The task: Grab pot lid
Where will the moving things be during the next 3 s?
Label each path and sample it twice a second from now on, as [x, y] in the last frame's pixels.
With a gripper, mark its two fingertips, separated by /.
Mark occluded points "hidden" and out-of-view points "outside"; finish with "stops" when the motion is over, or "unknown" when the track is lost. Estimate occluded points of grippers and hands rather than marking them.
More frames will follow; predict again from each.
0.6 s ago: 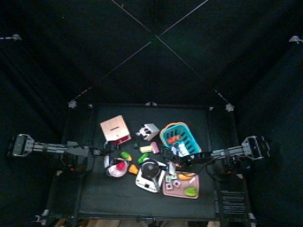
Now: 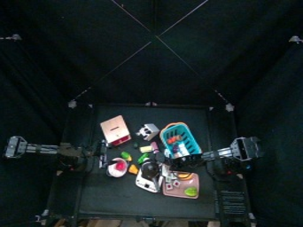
robot's left gripper: [124, 151]/[122, 163] [118, 151]/[116, 163] stops

